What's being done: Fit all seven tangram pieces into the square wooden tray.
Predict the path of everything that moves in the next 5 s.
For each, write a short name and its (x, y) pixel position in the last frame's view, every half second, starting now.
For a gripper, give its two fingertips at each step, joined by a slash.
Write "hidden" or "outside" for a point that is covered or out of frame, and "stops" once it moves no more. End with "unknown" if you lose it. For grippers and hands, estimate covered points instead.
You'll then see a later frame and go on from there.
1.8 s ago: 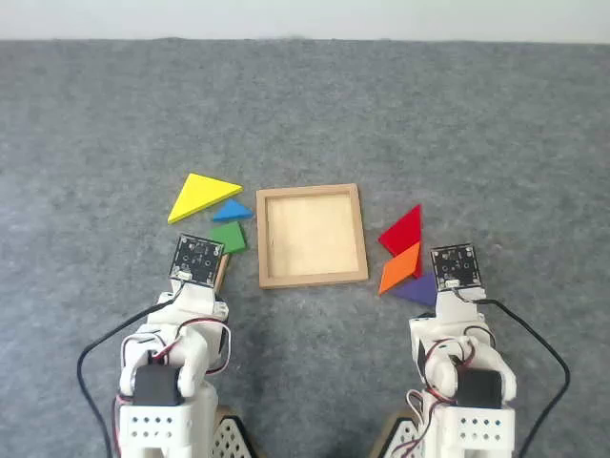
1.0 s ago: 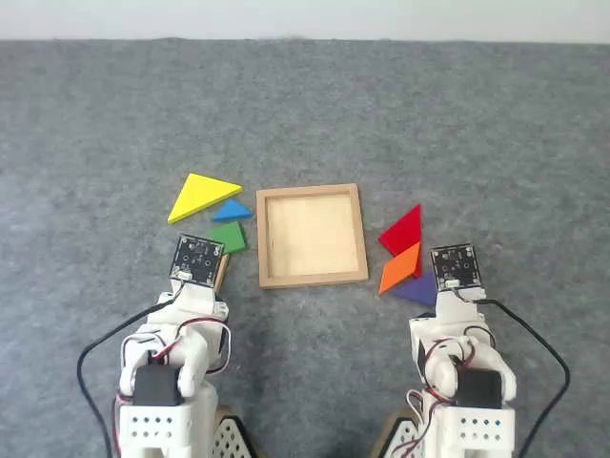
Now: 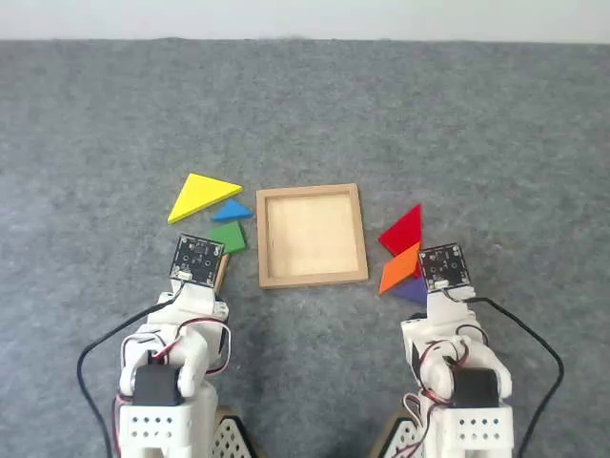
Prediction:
right gripper: (432, 280)/(438, 279) (418, 248)/(432, 246) (411, 252)/(441, 248) (405, 231)/(433, 226) (401, 220)/(427, 214) (401, 222)/(426, 216) (398, 229)/(424, 223) (390, 236)/(420, 228) (386, 234)/(420, 225) stops

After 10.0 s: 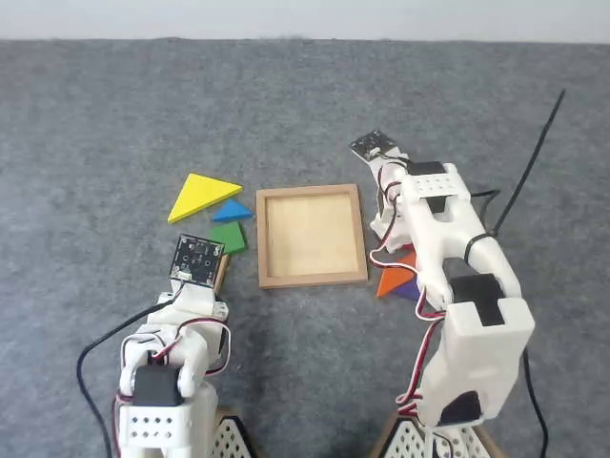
large red triangle: (412, 234) (416, 237) hidden hidden hidden hidden hidden hidden hidden (424, 242) (424, 241)
left gripper: (198, 271)/(204, 272) (198, 271)/(204, 272) (198, 271)/(204, 272) (198, 271)/(204, 272) (199, 271)/(205, 272) (177, 249)/(186, 246) (176, 217)/(191, 214) (219, 200)/(241, 203) (214, 210)/(238, 212) (211, 218)/(235, 219) (215, 220)/(238, 221)
right gripper: (396, 237)/(423, 219) (396, 240)/(424, 222) (395, 245)/(423, 226) (394, 246)/(423, 227) (392, 246)/(422, 227) (390, 247)/(421, 228) (390, 249)/(420, 230) (391, 249)/(421, 230) (395, 244)/(423, 226) (398, 239)/(425, 222) (399, 237)/(426, 221)

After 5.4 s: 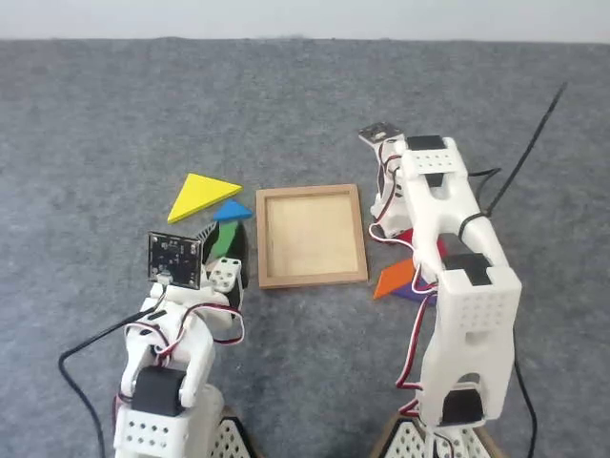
large red triangle: (424, 239) (426, 239) (429, 237) (421, 227) (379, 211) (320, 218) (310, 226) (308, 221) (307, 210) stops
left gripper: (217, 221)/(240, 222) (218, 222)/(240, 223) (218, 220)/(240, 222) (217, 218)/(240, 220) (205, 221)/(227, 221) (148, 231)/(170, 224) (135, 235)/(157, 228) (142, 233)/(164, 227) (152, 231)/(174, 226) (160, 229)/(182, 226) (157, 220)/(189, 215)
right gripper: (399, 236)/(427, 220) (402, 234)/(429, 219) (405, 232)/(432, 218) (396, 225)/(421, 208) (357, 220)/(377, 195) (315, 239)/(320, 206) (316, 229)/(325, 200) (319, 220)/(332, 198) (315, 224)/(329, 207) (320, 204)/(335, 191) (339, 212)/(353, 200)

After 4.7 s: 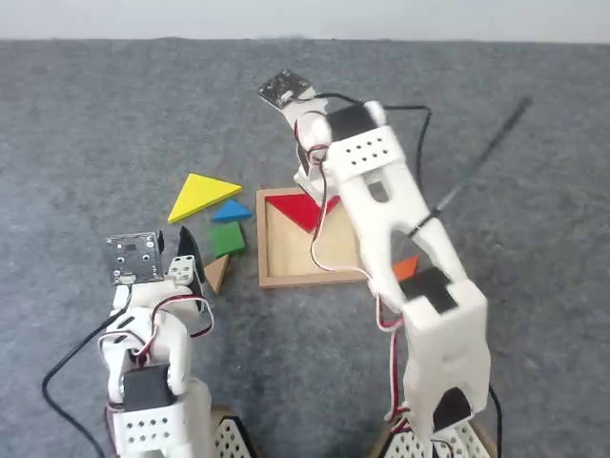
large yellow triangle: (200, 195) (200, 195) (200, 194) (199, 192) (200, 192) (200, 191) (201, 190) (199, 188) (198, 186) (191, 179) (183, 171)
left gripper: (160, 229)/(183, 225) (154, 215)/(193, 209) (162, 202)/(196, 210) (170, 189)/(199, 210) (177, 181)/(203, 211) (184, 179)/(208, 210) (188, 177)/(211, 208) (186, 175)/(210, 206) (184, 173)/(209, 204) (177, 168)/(198, 197) (167, 159)/(186, 188)
right gripper: (322, 194)/(336, 181) (350, 224)/(364, 213) (355, 229)/(369, 218) (361, 234)/(374, 223) (364, 237)/(376, 226) stops

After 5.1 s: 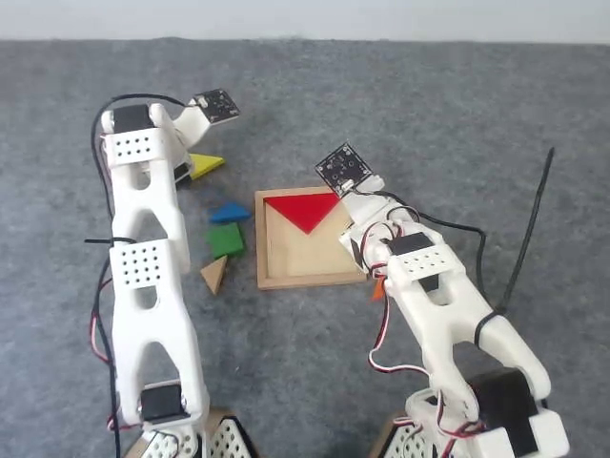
large yellow triangle: (182, 170) (179, 167) (182, 177) (184, 208) (177, 229) stops
left gripper: (166, 157)/(184, 187) (153, 152)/(178, 153) (158, 159)/(182, 159) (162, 186)/(189, 191) (158, 203)/(189, 220) (150, 212)/(188, 245) (151, 220)/(187, 259) (159, 215)/(193, 248) (164, 210)/(196, 241) (162, 209)/(195, 235) (161, 210)/(194, 236)

